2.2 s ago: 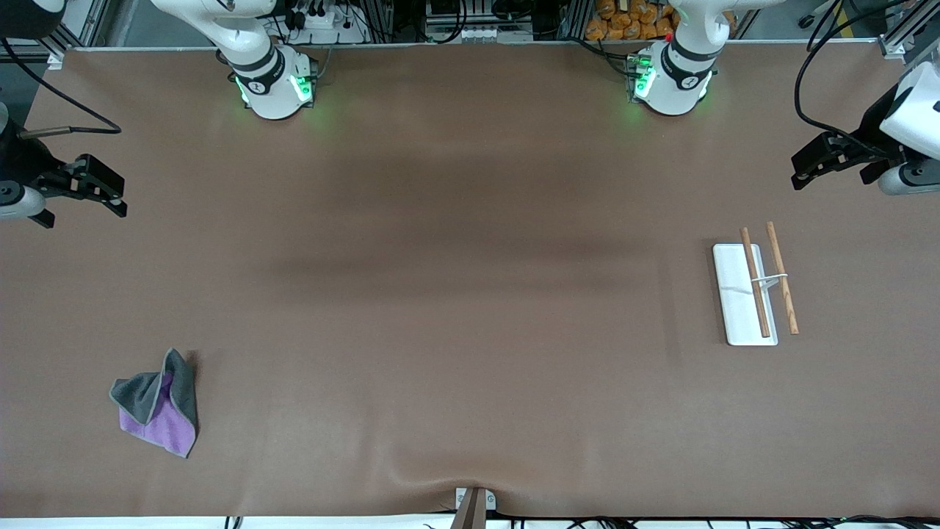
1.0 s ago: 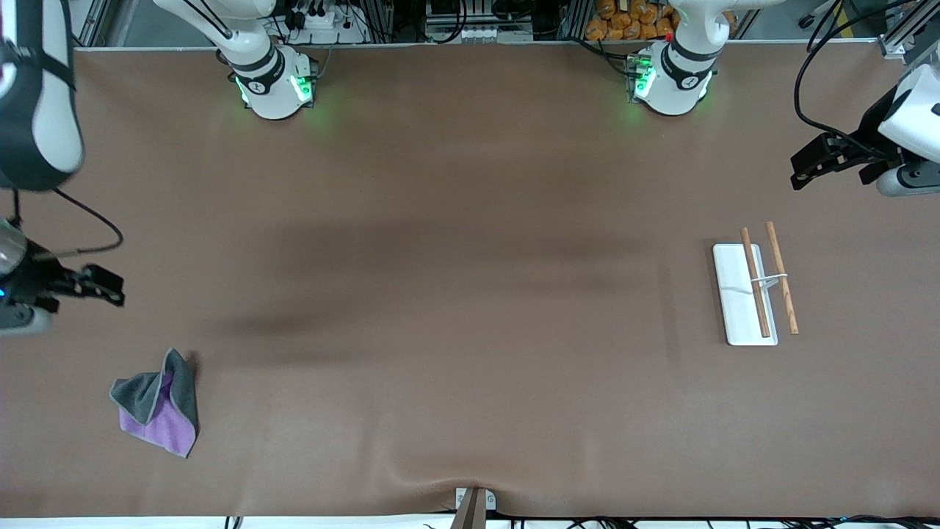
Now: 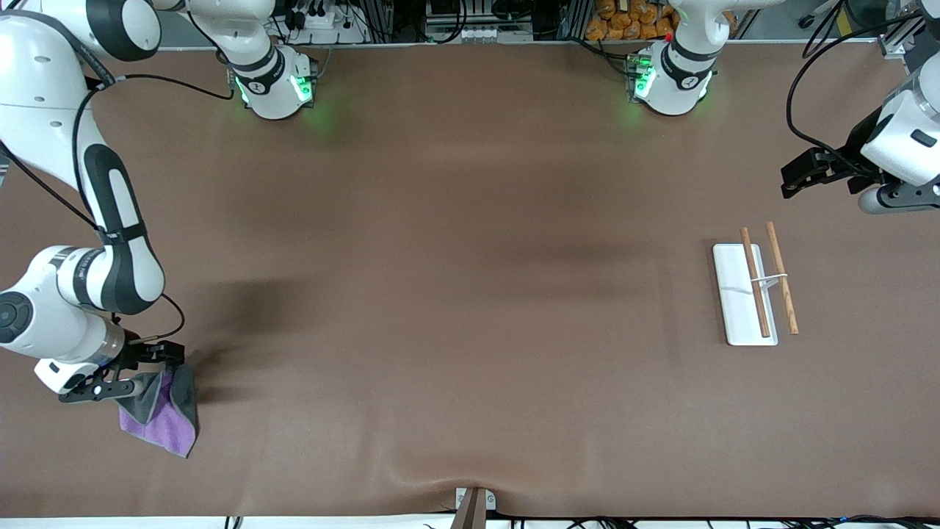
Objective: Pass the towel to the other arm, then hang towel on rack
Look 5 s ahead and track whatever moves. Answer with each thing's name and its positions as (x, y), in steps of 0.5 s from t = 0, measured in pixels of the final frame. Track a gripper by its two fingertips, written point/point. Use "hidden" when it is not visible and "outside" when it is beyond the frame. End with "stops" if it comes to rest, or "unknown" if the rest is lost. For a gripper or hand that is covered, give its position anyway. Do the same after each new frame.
grey and purple towel: (159, 404) (162, 406) (168, 400) (263, 358) (372, 324) (467, 301) (543, 285) stops
robot's left gripper: (786, 194)/(846, 189) (784, 194)/(844, 190) (785, 194)/(846, 190) (786, 192)/(846, 188) (780, 192)/(836, 189) (770, 217)/(822, 213) (736, 251)/(780, 243) (670, 300)/(705, 284) (612, 328)/(636, 302) (564, 324)/(589, 294) (545, 302)/(571, 275)
robot's right gripper: (134, 365)/(177, 359) (172, 359)/(191, 357) (177, 360)/(178, 360) (241, 320)/(243, 320) (373, 283)/(374, 284) (491, 268)/(491, 270) (560, 251)/(561, 253) stops

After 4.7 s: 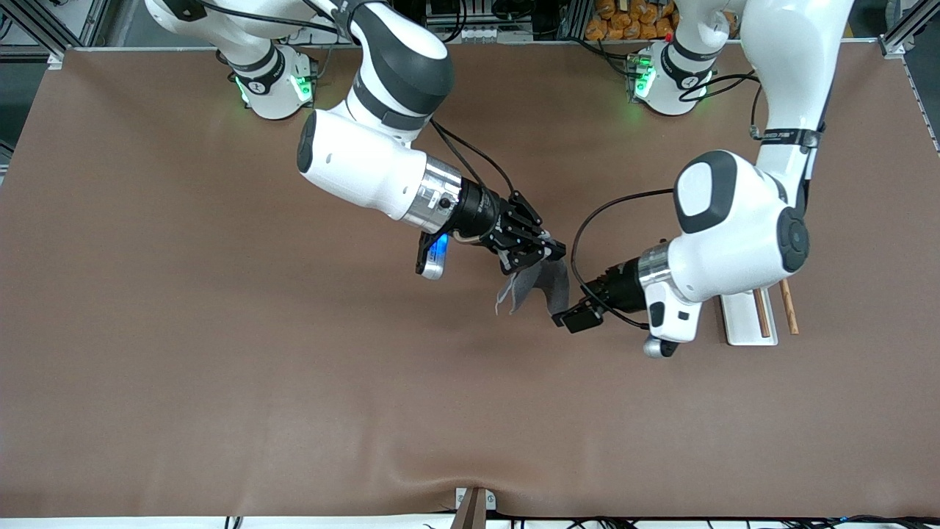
grey and purple towel: (538, 285) (538, 284) (539, 285) (613, 287) (691, 270) (737, 261) (754, 268) (767, 274) (772, 277) (768, 277) (761, 276)
robot's left gripper: (555, 319)/(580, 290) (548, 297)/(572, 274) (559, 285)/(559, 284) (621, 291)/(622, 290) (709, 249)/(710, 249) (764, 251)/(765, 250) (789, 264)/(790, 264) (813, 273)/(814, 273) (820, 277)/(822, 277) (803, 277)/(805, 277) (790, 277)/(791, 276)
robot's right gripper: (562, 253)/(562, 255) (561, 254)/(561, 256) (561, 254)/(561, 256) (556, 246)/(558, 268) (504, 268)/(517, 308) (374, 306)/(405, 332) (241, 326)/(285, 335) (130, 307)/(187, 297) (105, 235)/(166, 226) (81, 227)/(147, 221) (71, 215)/(138, 209)

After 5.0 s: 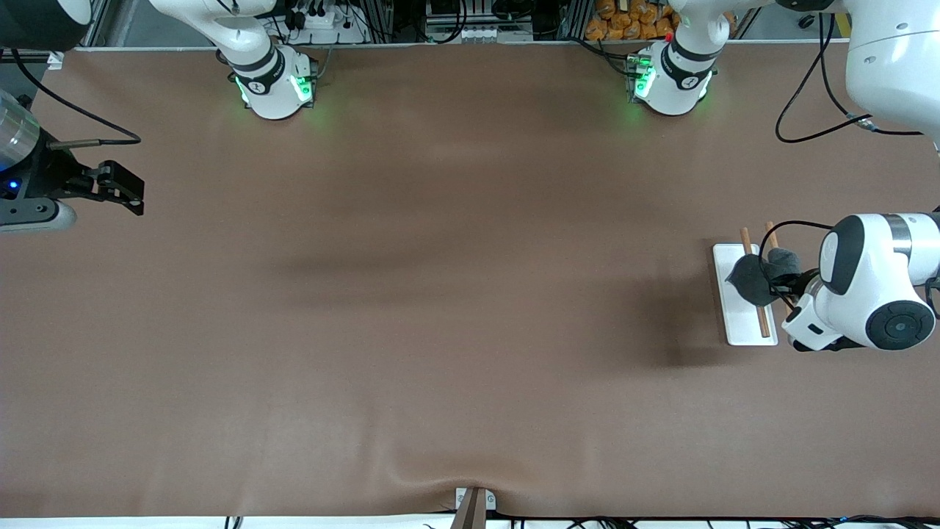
robot's left gripper: (790, 277)/(791, 276) (796, 278)/(797, 278) (779, 281)/(806, 280) (774, 283)/(821, 281) (775, 283)/(822, 280) (781, 282)/(828, 279) (783, 283)/(831, 280) (788, 284)/(836, 283) (792, 285)/(839, 284) (798, 287)/(846, 288) (799, 291)/(847, 292)
robot's right gripper: (71, 215)/(138, 209) (40, 210)/(113, 206) (41, 206)/(109, 202) (48, 198)/(114, 193) (34, 200)/(100, 197) stops

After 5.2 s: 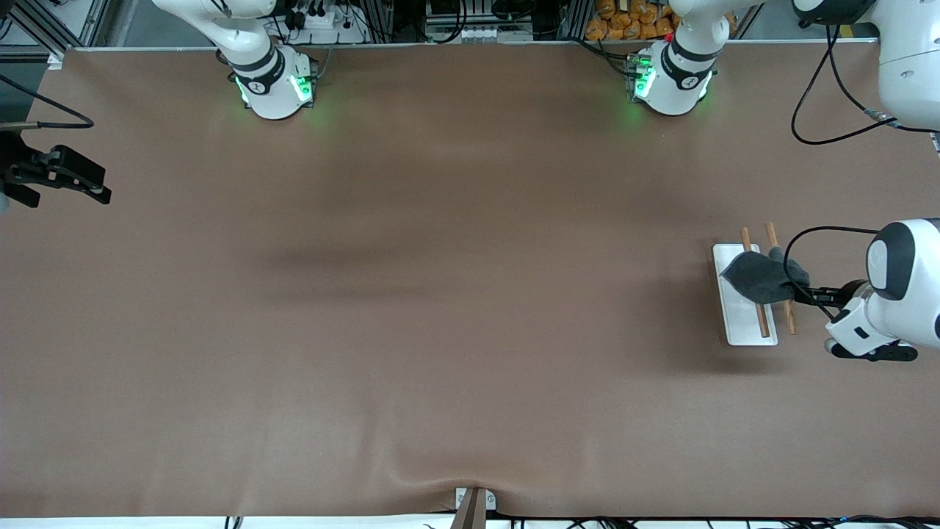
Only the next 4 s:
robot's left gripper: (803, 294)/(851, 295) (815, 299)/(866, 299) (827, 293)/(880, 292) (834, 267)/(895, 268) (831, 253)/(893, 256) (819, 225)/(881, 228) (811, 201)/(872, 203) (797, 182)/(858, 181) (796, 174)/(856, 172)

